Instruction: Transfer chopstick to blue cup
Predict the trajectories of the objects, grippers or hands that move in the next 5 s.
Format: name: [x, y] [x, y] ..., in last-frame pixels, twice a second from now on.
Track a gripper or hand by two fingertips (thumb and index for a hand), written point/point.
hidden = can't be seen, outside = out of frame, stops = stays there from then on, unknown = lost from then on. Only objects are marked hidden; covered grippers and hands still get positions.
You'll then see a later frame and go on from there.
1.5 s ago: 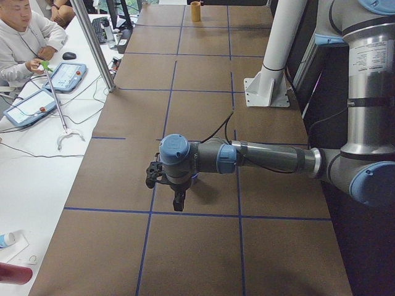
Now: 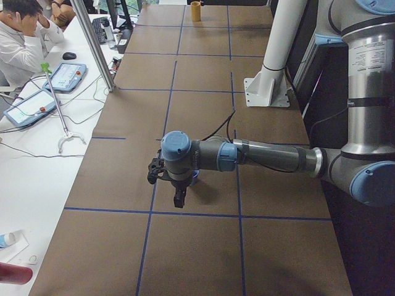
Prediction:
blue cup: [192, 175] [192, 175] [192, 175] [192, 168] [191, 138] [191, 108] [193, 95] [195, 89] [198, 84] stops
hand on the left: [21, 20]/[27, 14] [21, 20]/[27, 14] [21, 19]/[26, 14] [20, 19]/[24, 13] [14, 17]/[17, 9] [8, 15]/[10, 6] [8, 14]/[10, 5] [10, 13]/[12, 5] [12, 14]/[15, 6] [14, 18]/[17, 11] [19, 18]/[21, 12]
hand on the right: [36, 16]/[35, 12] [36, 16]/[34, 12] [36, 16]/[34, 11] [35, 15]/[32, 10] [31, 12]/[28, 7] [28, 10]/[23, 3] [27, 10]/[22, 2] [28, 10]/[22, 3] [29, 11]/[24, 4] [32, 13]/[30, 7] [33, 14]/[30, 10]
robot's left gripper: [182, 203]/[187, 181] [186, 191]/[190, 172] [188, 192]/[192, 174] [189, 188]/[192, 176] [188, 167]/[188, 167] [187, 115]/[187, 115] [198, 90]/[198, 89] [198, 87]/[198, 87] [201, 88]/[200, 87] [198, 83]/[198, 76] [196, 82]/[196, 70]

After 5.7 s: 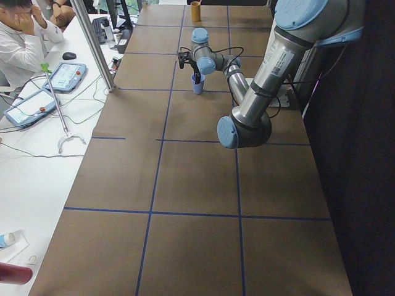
pink chopstick: hidden hidden hidden hidden hidden hidden hidden [197, 4] [199, 13] [201, 30] [204, 46]
hand on the left: [16, 20]/[18, 14] [20, 18]/[23, 13] [24, 17]/[28, 12] [28, 16]/[33, 12] [34, 18]/[38, 14] [39, 20]/[43, 16] [36, 19]/[40, 15] [31, 17]/[34, 12] stops
hand on the right: [33, 12]/[31, 7] [34, 14]/[32, 8] [35, 15]/[32, 10] [37, 16]/[34, 12] [42, 18]/[39, 14] [46, 19]/[44, 15] [43, 18]/[41, 14] [38, 17]/[35, 12] [42, 19]/[39, 14] stops
robot's left gripper: [197, 84]/[196, 71] [197, 85]/[196, 72] [197, 84]/[196, 72] [196, 82]/[195, 69] [191, 84]/[189, 70] [189, 85]/[188, 71] [188, 91]/[187, 77] [187, 97]/[185, 83] [187, 104]/[185, 90] [185, 108]/[183, 95] [185, 110]/[184, 96]
robot's right gripper: outside [202, 1]/outside [203, 2]/outside [204, 1]/[204, 0] outside outside outside outside [206, 1]/[207, 2] [206, 23]/[206, 23] [207, 40]/[208, 40]

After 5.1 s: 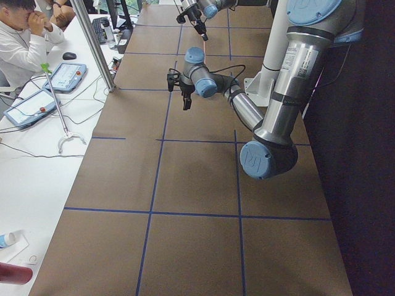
pink chopstick: [204, 51] hidden hidden hidden hidden hidden hidden [196, 72] stops
hand on the left: [31, 18]/[35, 14] [32, 18]/[36, 14] [33, 18]/[37, 14] [30, 18]/[34, 13] [24, 18]/[27, 13] [25, 18]/[28, 13] [27, 17]/[30, 13] stops
robot's left gripper: [185, 110]/[184, 96] [186, 110]/[184, 96] [186, 110]/[184, 96] [186, 109]/[184, 96] [186, 117]/[186, 104] [182, 138]/[186, 125] [173, 159]/[180, 145] [159, 186]/[168, 168] [157, 201]/[165, 181] [171, 210]/[176, 188] [181, 212]/[185, 190]
robot's right gripper: [206, 42]/[207, 42] [201, 47]/[201, 47] [199, 54]/[199, 54] [196, 55]/[199, 54] [189, 43]/[192, 43] [184, 25]/[186, 25] [182, 14]/[183, 11] outside [190, 0]/outside [191, 4]/outside [192, 5]/[190, 1]

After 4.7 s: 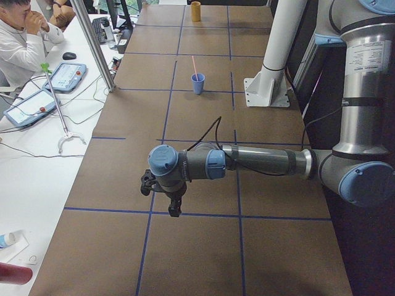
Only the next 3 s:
robot's left gripper: [178, 212]/[182, 190] [181, 211]/[184, 188] [176, 209]/[178, 186] [175, 211]/[178, 189] [172, 218]/[177, 196] [178, 214]/[183, 192] [179, 219]/[185, 197]

